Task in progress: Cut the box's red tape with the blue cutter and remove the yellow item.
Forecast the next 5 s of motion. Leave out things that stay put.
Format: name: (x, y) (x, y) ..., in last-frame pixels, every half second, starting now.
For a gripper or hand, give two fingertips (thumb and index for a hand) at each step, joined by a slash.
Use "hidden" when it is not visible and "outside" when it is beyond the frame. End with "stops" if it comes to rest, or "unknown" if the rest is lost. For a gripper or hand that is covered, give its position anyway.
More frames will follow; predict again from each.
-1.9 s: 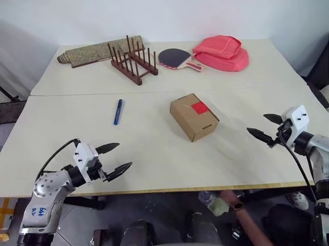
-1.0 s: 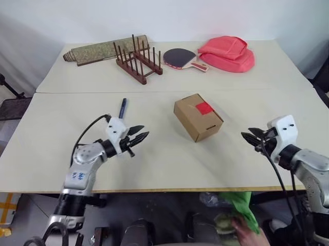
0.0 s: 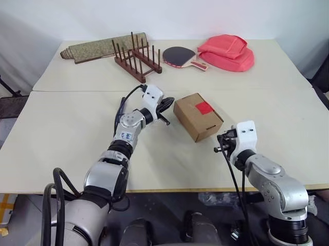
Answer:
cardboard box with red tape: (198, 117) (198, 113) (198, 112) (197, 112) (197, 114) (198, 122) (197, 125) (195, 127) stops
left gripper: (174, 98)/(174, 99) (179, 101)/(180, 102) (165, 87)/(166, 88) (169, 96)/(170, 97) (171, 103)/(172, 105) (173, 111)/(173, 113) (171, 112)/(172, 114) (170, 115)/(170, 117) (163, 108)/(164, 109) (136, 91)/(147, 97) (108, 93)/(130, 97)
right gripper: (218, 135)/(217, 137) (215, 125)/(214, 127) (217, 123)/(215, 125) (219, 122)/(218, 124) (216, 123)/(215, 125) (217, 135)/(216, 137) (214, 140)/(212, 142) (212, 142)/(211, 144) (225, 142)/(224, 144) (234, 123)/(225, 134) (226, 108)/(217, 128)

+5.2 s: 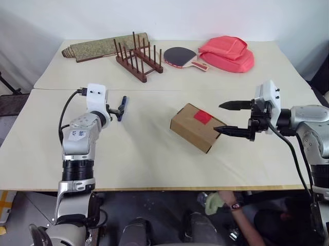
blue cutter: (122, 109) (121, 109) (120, 108) (112, 108) (112, 110) (115, 111) (115, 111) (115, 111) (116, 121) (129, 141) (154, 155)
green cloth: (214, 203) (214, 202) (214, 202) (214, 202) (215, 202) (215, 202) (215, 201) (212, 201) (208, 206) (220, 210) (247, 206)
left gripper: (101, 100)/(126, 101) (106, 111)/(127, 113) (111, 113)/(121, 114) (109, 113)/(112, 114) (107, 115)/(113, 117) (109, 116)/(116, 119) (110, 116)/(116, 119) (110, 116)/(114, 119) (110, 125)/(113, 128) (121, 145)/(123, 148) (145, 156)/(148, 159)
right gripper: (218, 106)/(213, 129) (216, 107)/(211, 129) (216, 105)/(211, 127) (217, 103)/(211, 125) (217, 102)/(212, 124) (213, 101)/(208, 125) (207, 102)/(204, 126) (209, 100)/(205, 124) (209, 99)/(206, 123) (207, 101)/(204, 125) (200, 106)/(198, 132)
human hand on the left: (220, 195)/(218, 189) (219, 194)/(218, 188) (219, 194)/(217, 188) (218, 194)/(216, 188) (219, 193)/(217, 188) (220, 194)/(219, 188) (219, 194)/(218, 189) (217, 195)/(218, 189) (217, 196)/(218, 190) (222, 201)/(224, 193) (241, 211)/(246, 201)

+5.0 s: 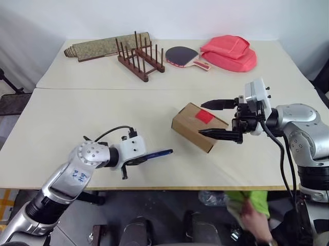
blue cutter: (154, 155) (156, 158) (155, 161) (155, 164) (156, 167) (157, 168) (156, 166) (154, 167) (156, 166) stops
green cloth: (247, 206) hidden hidden hidden hidden hidden (238, 199) (223, 198) hidden hidden hidden
left gripper: (145, 156)/(148, 159) (146, 154)/(149, 165) (144, 152)/(148, 173) (143, 155)/(147, 175) (145, 163)/(146, 173) (146, 166)/(146, 171) (147, 162)/(148, 168) (142, 151)/(146, 169) (144, 148)/(149, 167) (146, 146)/(151, 165) (146, 144)/(152, 165)
right gripper: (200, 106)/(198, 132) (201, 107)/(198, 133) (201, 107)/(197, 133) (195, 113)/(192, 139) (179, 126)/(179, 156) (165, 137)/(166, 168) (165, 137)/(165, 168) (166, 135)/(166, 166) (167, 133)/(166, 164) (168, 132)/(166, 162) (168, 131)/(167, 161)
human hand on the left: (241, 211)/(246, 201) outside outside outside outside outside (240, 210)/(242, 201) (220, 219)/(223, 211) outside outside outside

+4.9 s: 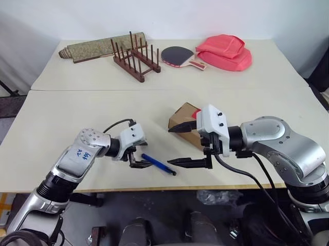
cardboard box with red tape: (196, 127) (191, 127) (195, 127) (191, 127) (196, 127) (194, 128) stops
blue cutter: (158, 165) (154, 165) (157, 165) (155, 164) (159, 164) (155, 170) (148, 174) stops
green cloth: hidden hidden hidden hidden hidden hidden (228, 200) (249, 214) (264, 207) (265, 206) (263, 209)
left gripper: (148, 144)/(153, 164) (140, 146)/(146, 167) (144, 140)/(154, 158) (135, 147)/(146, 166) (139, 142)/(151, 159) (140, 144)/(148, 164) (135, 150)/(145, 169) (133, 147)/(140, 167) (145, 149)/(141, 172) (154, 151)/(142, 172) (157, 155)/(141, 173)
right gripper: (168, 131)/(167, 161) (170, 131)/(169, 161) (170, 129)/(169, 161) (171, 129)/(170, 161) (172, 129)/(171, 160) (173, 130)/(172, 161) (174, 129)/(173, 160) (175, 129)/(173, 159) (175, 130)/(174, 160) (177, 129)/(175, 159) (179, 131)/(175, 161)
human hand on the right: outside outside outside outside outside outside (238, 194)/(231, 190) (243, 194)/(237, 191) (246, 196)/(240, 193) (250, 194)/(244, 191) (224, 197)/(217, 194)

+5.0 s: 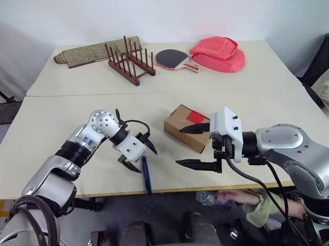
blue cutter: (147, 175) (147, 174) (150, 173) (153, 167) (152, 161) (149, 165) (150, 167) (150, 167) (153, 167) (156, 169) (157, 169)
green cloth: (263, 209) (254, 215) (230, 192) hidden hidden hidden hidden hidden hidden hidden hidden
left gripper: (157, 155)/(141, 173) (149, 163)/(142, 171) (146, 165)/(143, 168) (147, 161)/(144, 165) (145, 159)/(144, 162) (142, 151)/(142, 168) (139, 157)/(141, 175) (140, 157)/(139, 172) (143, 159)/(142, 170) (146, 163)/(144, 169) (147, 165)/(145, 170)
right gripper: (179, 131)/(175, 161) (179, 133)/(175, 163) (179, 133)/(174, 163) (178, 132)/(173, 162) (178, 134)/(175, 165) (179, 131)/(176, 161) (179, 130)/(176, 160) (180, 131)/(176, 161) (178, 131)/(175, 162) (177, 133)/(174, 164) (172, 149)/(171, 178)
human hand on the right: (224, 197)/(217, 194) (228, 224)/(222, 221) (227, 191)/(220, 188) (226, 189)/(219, 186) outside outside outside outside outside outside outside

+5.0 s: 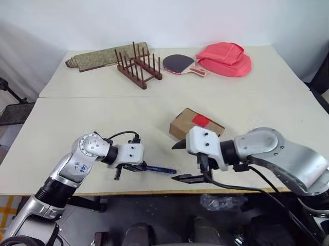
blue cutter: (157, 169) (158, 168) (158, 166) (159, 167) (159, 167) (160, 167) (160, 167) (160, 167) (160, 160) (160, 149) (160, 142)
left gripper: (147, 165)/(145, 170) (147, 166)/(147, 169) (148, 165)/(148, 168) (149, 164)/(148, 168) (149, 164)/(148, 168) (150, 164)/(149, 168) (150, 164)/(149, 168) (150, 164)/(149, 168) (151, 157)/(150, 161) (151, 146)/(152, 150) (152, 144)/(154, 148)
right gripper: (172, 149)/(171, 178) (170, 157)/(172, 168) (172, 163)/(171, 166) (166, 167)/(166, 171) (161, 160)/(161, 162) (172, 165)/(172, 167) (168, 165)/(168, 167) (163, 164)/(162, 166) (168, 154)/(168, 156) (173, 144)/(173, 146) (175, 138)/(175, 139)

